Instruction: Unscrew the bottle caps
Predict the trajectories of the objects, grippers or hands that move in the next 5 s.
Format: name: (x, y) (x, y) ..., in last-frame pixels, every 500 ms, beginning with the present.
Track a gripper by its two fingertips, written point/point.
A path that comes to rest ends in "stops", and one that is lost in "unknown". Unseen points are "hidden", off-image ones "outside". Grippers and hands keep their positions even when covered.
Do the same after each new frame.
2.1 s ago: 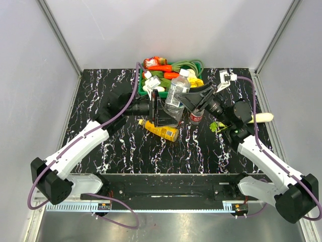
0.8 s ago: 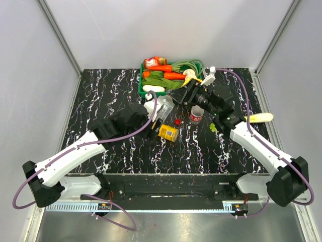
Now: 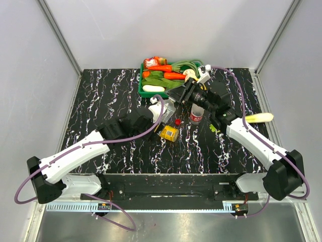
clear water bottle with blue and white label: (164, 114) (164, 114) (165, 117) (166, 122) (167, 126) (168, 130) (168, 130) (163, 122) (158, 114) (158, 110) (160, 109)
white and blue bottle cap: (172, 98) (172, 98) (172, 101) (173, 104) (174, 106) (176, 109) (176, 110) (170, 104) (165, 98) (166, 96) (169, 96)
robot's left gripper: (147, 126)/(158, 135) (147, 126)/(157, 135) (149, 129)/(159, 137) (154, 133)/(163, 141) (162, 138)/(167, 147) (167, 143)/(169, 153) (165, 143)/(168, 153) (153, 134)/(161, 142) (144, 126)/(155, 134) (142, 121)/(154, 129) (143, 121)/(155, 130)
robot's right gripper: (165, 92)/(169, 93) (166, 93)/(168, 94) (166, 96)/(168, 97) (166, 98)/(168, 98) (166, 100)/(167, 99) (169, 108)/(168, 105) (171, 108)/(170, 97) (172, 96)/(178, 90) (168, 95)/(175, 92) (165, 94)/(171, 93) (164, 92)/(167, 92)

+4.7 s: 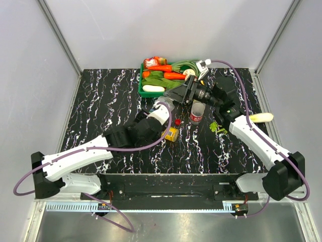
clear water bottle with blue and white label: (160, 109) (161, 109) (162, 110) (164, 113) (166, 121) (169, 128) (170, 132) (170, 130) (166, 122) (165, 115) (164, 111)
white and blue bottle cap: (168, 96) (169, 97) (170, 97) (172, 100) (174, 103) (177, 107) (179, 110) (178, 109) (174, 104) (173, 100) (173, 98)
robot's left gripper: (143, 121)/(155, 129) (143, 122)/(154, 130) (143, 122)/(155, 130) (147, 125)/(158, 133) (154, 132)/(163, 140) (165, 139)/(169, 150) (169, 143)/(171, 153) (167, 142)/(169, 152) (155, 133)/(163, 141) (147, 125)/(158, 134) (145, 122)/(156, 130)
robot's right gripper: (164, 93)/(169, 92) (164, 93)/(167, 92) (166, 94)/(167, 93) (167, 96)/(169, 96) (168, 99)/(169, 97) (170, 107)/(169, 103) (173, 112)/(171, 107) (177, 110)/(175, 93) (174, 98)/(180, 89) (171, 95)/(180, 92) (170, 95)/(176, 95)

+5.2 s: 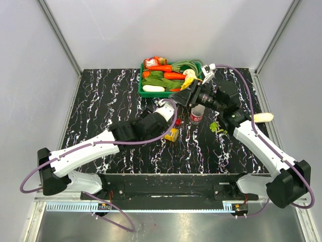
clear water bottle with blue and white label: (165, 110) (165, 110) (168, 115) (172, 122) (175, 132) (175, 135) (174, 131) (170, 123) (168, 113) (168, 109) (168, 107)
white and blue bottle cap: (174, 98) (174, 98) (176, 100) (178, 104) (182, 112) (184, 115) (181, 112) (177, 106) (175, 100) (177, 97) (177, 96)
robot's left gripper: (146, 122)/(157, 131) (146, 122)/(157, 131) (154, 126)/(164, 135) (164, 133)/(171, 143) (173, 142)/(175, 154) (175, 145)/(175, 156) (172, 144)/(174, 156) (161, 134)/(167, 144) (152, 124)/(162, 133) (150, 120)/(160, 129) (150, 119)/(160, 127)
robot's right gripper: (170, 96)/(174, 95) (170, 96)/(173, 96) (173, 97)/(175, 96) (172, 102)/(173, 99) (177, 114)/(175, 108) (179, 119)/(177, 112) (185, 120)/(181, 97) (179, 99)/(185, 87) (175, 91)/(184, 88) (173, 90)/(180, 90) (174, 90)/(178, 91)

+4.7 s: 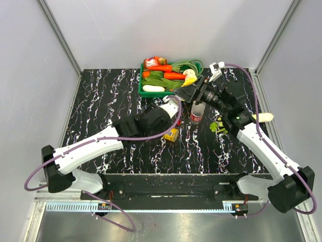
clear water bottle with blue and white label: (168, 107) (169, 107) (170, 107) (173, 118) (176, 128) (177, 131) (177, 132) (174, 127) (171, 118) (168, 111) (169, 109)
white and blue bottle cap: (177, 96) (178, 95) (179, 96) (180, 102) (182, 109) (184, 111) (185, 112) (183, 109) (178, 103) (175, 98) (176, 97)
robot's left gripper: (149, 119)/(160, 128) (150, 119)/(160, 128) (152, 120)/(162, 128) (159, 128)/(168, 137) (169, 138)/(173, 149) (174, 143)/(174, 155) (174, 144)/(174, 155) (167, 137)/(171, 148) (153, 127)/(161, 137) (150, 120)/(160, 129) (150, 120)/(160, 129)
robot's right gripper: (173, 90)/(179, 90) (174, 91)/(177, 91) (175, 91)/(177, 91) (175, 96)/(176, 95) (176, 107)/(176, 103) (181, 116)/(179, 110) (182, 121)/(178, 107) (180, 108)/(182, 90) (176, 92)/(185, 86) (174, 92)/(182, 90) (173, 90)/(179, 90)

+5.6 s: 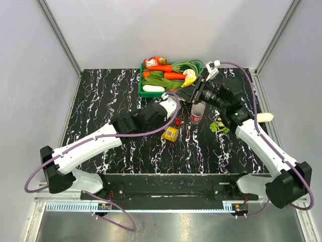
clear water bottle with blue and white label: (169, 106) (172, 112) (175, 121) (170, 119) (158, 110) (156, 108) (156, 107) (157, 108) (157, 108) (160, 112) (171, 121)
white and blue bottle cap: (178, 95) (179, 98) (181, 104) (179, 102) hidden hidden hidden (191, 131) stops
robot's left gripper: (150, 119)/(160, 128) (156, 123)/(165, 132) (164, 133)/(170, 143) (162, 132)/(168, 140) (151, 126)/(159, 132) (151, 124)/(159, 130) (151, 124)/(160, 130) (151, 124)/(160, 130) (152, 124)/(160, 131) (156, 129)/(163, 135) (165, 135)/(171, 144)
robot's right gripper: (174, 91)/(176, 91) (175, 92)/(177, 92) (174, 98)/(174, 95) (178, 100)/(179, 96) (183, 116)/(186, 114) (194, 127)/(197, 127) (199, 128)/(207, 131) (200, 127)/(212, 132) (196, 120)/(210, 123) (184, 108)/(195, 104) (176, 108)/(179, 101)

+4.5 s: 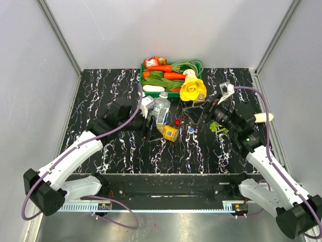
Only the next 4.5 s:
clear water bottle with blue and white label: (160, 112) (171, 121) (174, 124) (175, 127) (176, 131) (185, 124) (199, 117) (206, 120) (208, 123) (208, 125)
robot's left gripper: (156, 129)/(163, 135) (166, 135)/(171, 144) (168, 137)/(173, 146) (167, 137)/(172, 147) (163, 129)/(173, 141) (155, 122)/(167, 134) (155, 124)/(167, 136) stops
robot's right gripper: (184, 108)/(194, 103) (176, 108)/(179, 101) (176, 107)/(177, 103) (176, 107)/(176, 105) (177, 111)/(179, 108) (188, 105)/(192, 103) (208, 100)/(212, 98) (210, 103)/(215, 102) (212, 106)/(217, 106) (212, 109)/(217, 109)

